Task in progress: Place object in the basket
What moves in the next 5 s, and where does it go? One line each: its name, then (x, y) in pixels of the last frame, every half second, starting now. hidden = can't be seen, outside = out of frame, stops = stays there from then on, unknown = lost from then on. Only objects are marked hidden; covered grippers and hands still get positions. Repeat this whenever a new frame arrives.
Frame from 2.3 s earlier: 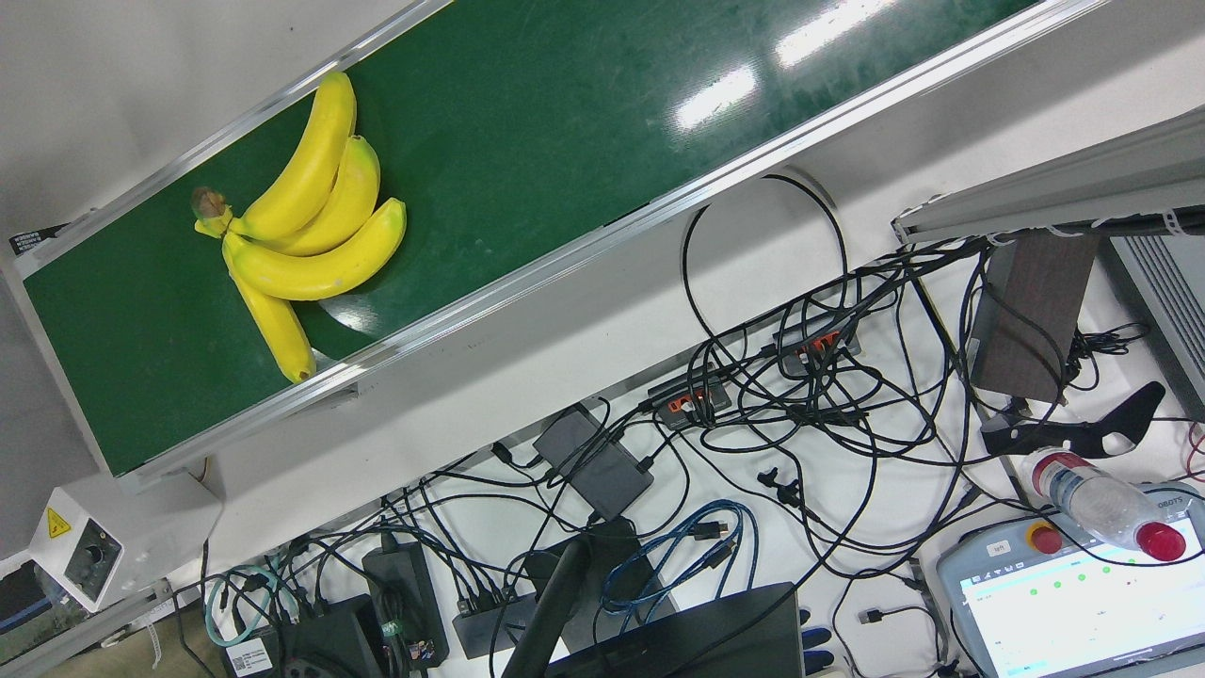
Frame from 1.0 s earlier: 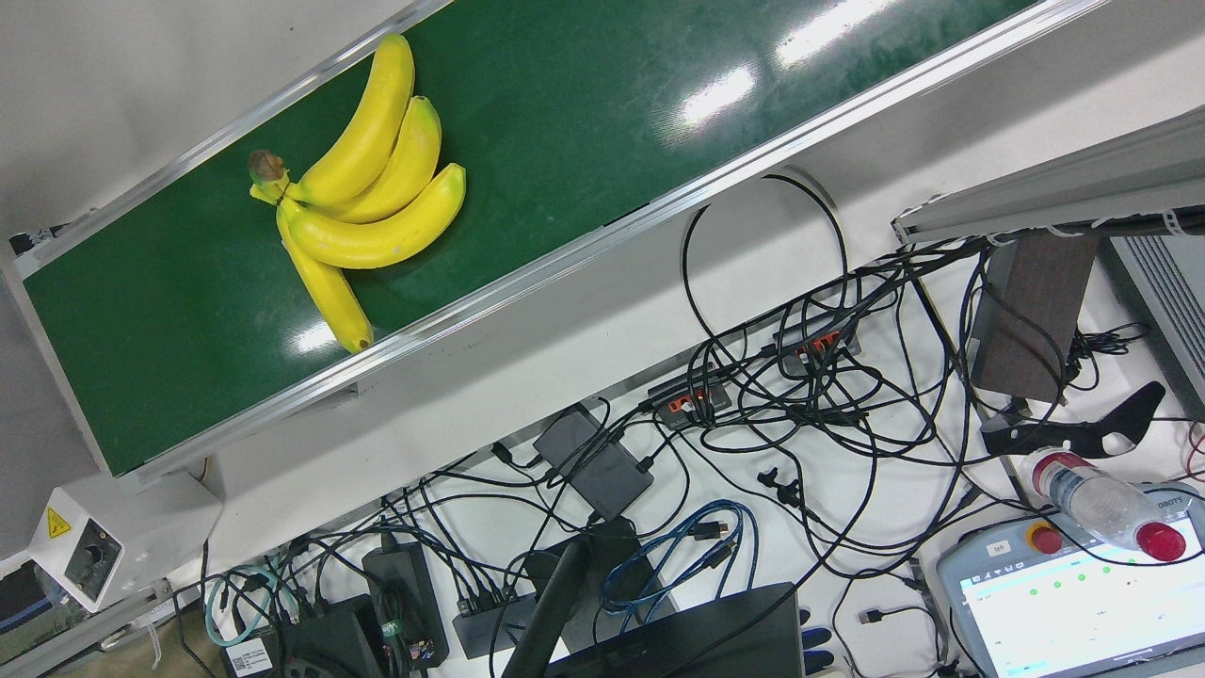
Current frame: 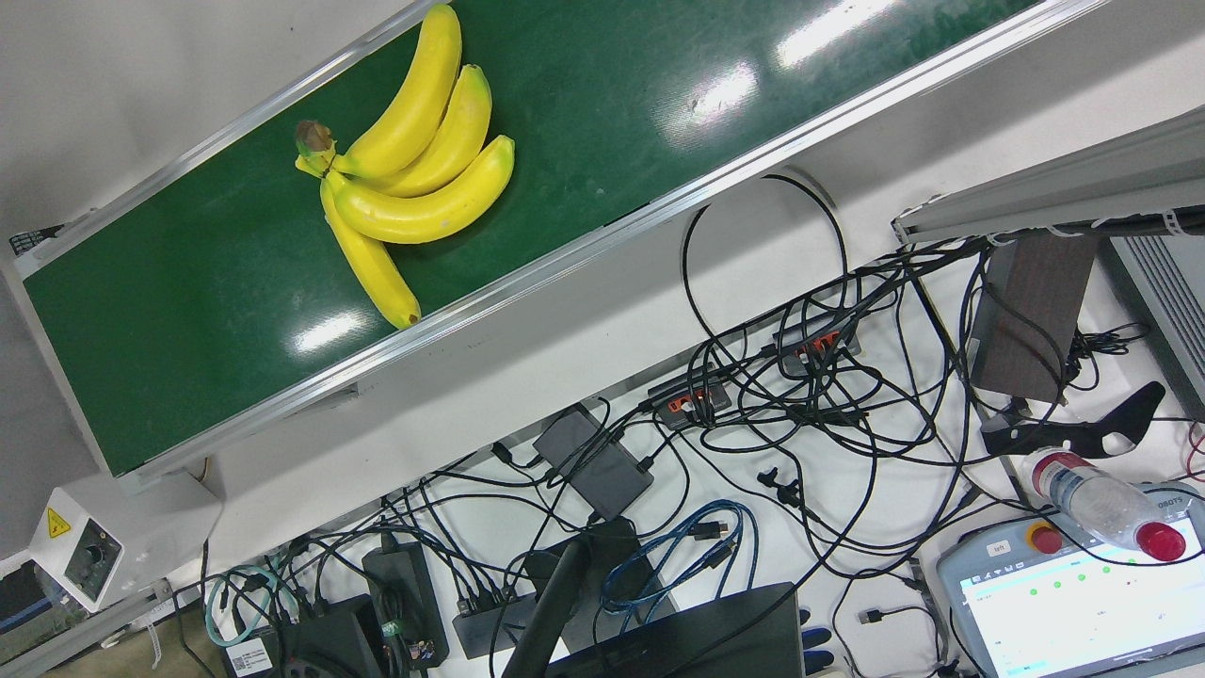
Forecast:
yellow banana bunch: (412, 162) (439, 149) (464, 135) (488, 121) (514, 106) (542, 91) (571, 75) (600, 58) (628, 43) (657, 29) (686, 16)

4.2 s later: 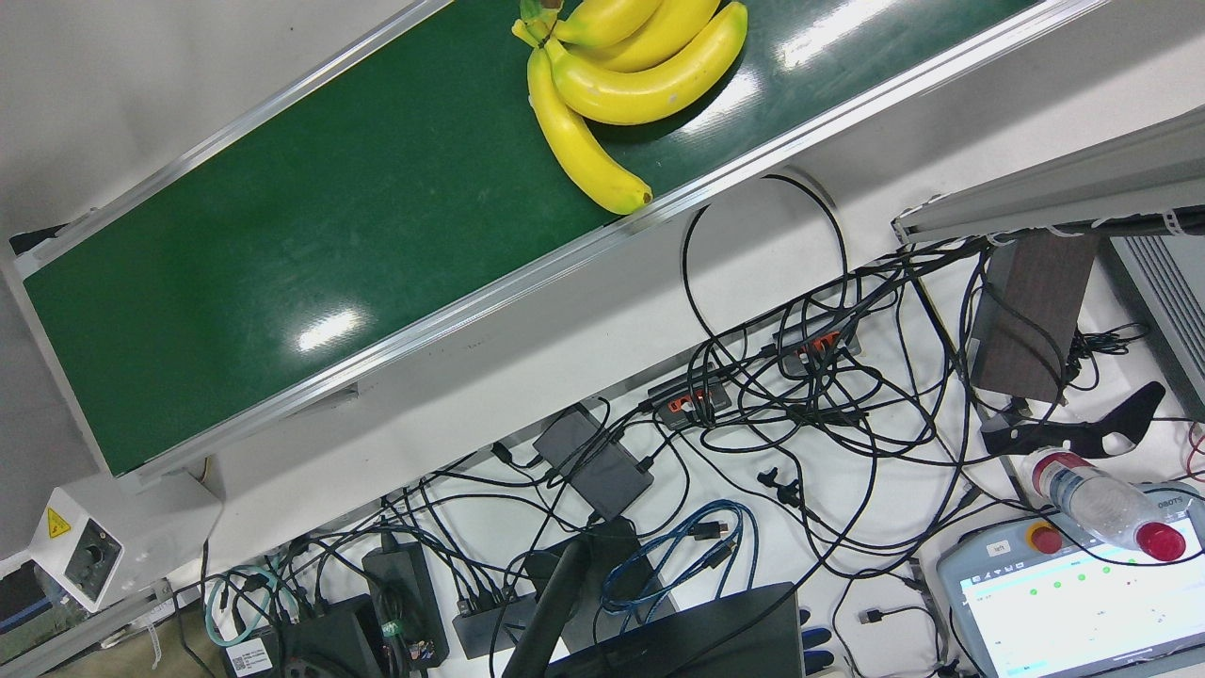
yellow banana bunch: (638, 38) (667, 24) (696, 11) (726, 0) (757, 0) (788, 0) (821, 0) (854, 0) (887, 0) (921, 0) (955, 0)

